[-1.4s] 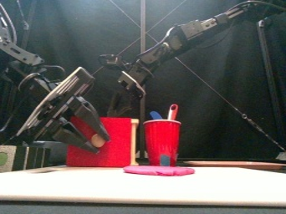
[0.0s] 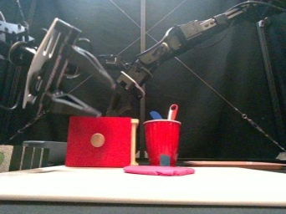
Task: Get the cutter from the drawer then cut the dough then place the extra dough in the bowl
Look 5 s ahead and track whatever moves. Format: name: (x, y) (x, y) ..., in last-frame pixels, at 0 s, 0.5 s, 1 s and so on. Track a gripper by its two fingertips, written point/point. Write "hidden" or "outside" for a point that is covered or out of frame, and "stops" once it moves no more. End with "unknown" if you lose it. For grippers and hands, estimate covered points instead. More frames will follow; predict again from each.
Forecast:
metal cutter: hidden hidden hidden hidden hidden hidden hidden hidden (100, 108) (124, 82) (183, 111)
left gripper: (101, 115)/(115, 88) (90, 75)/(93, 55) (79, 53)/(78, 44) (75, 59)/(76, 56) (73, 63)/(74, 60) (70, 71)/(71, 68) (65, 82)/(66, 79) (62, 89)/(63, 87) (62, 90)/(64, 87) (64, 88)/(66, 86) (73, 84)/(75, 81)
right gripper: (106, 125)/(108, 126) (102, 120)/(104, 121) (101, 114)/(104, 116) (98, 113)/(102, 115) (97, 119)/(105, 120) (99, 125)/(106, 127) (101, 132)/(105, 133) (99, 128)/(102, 129) (99, 101)/(102, 102) (121, 73)/(126, 74) (176, 99)/(181, 100)

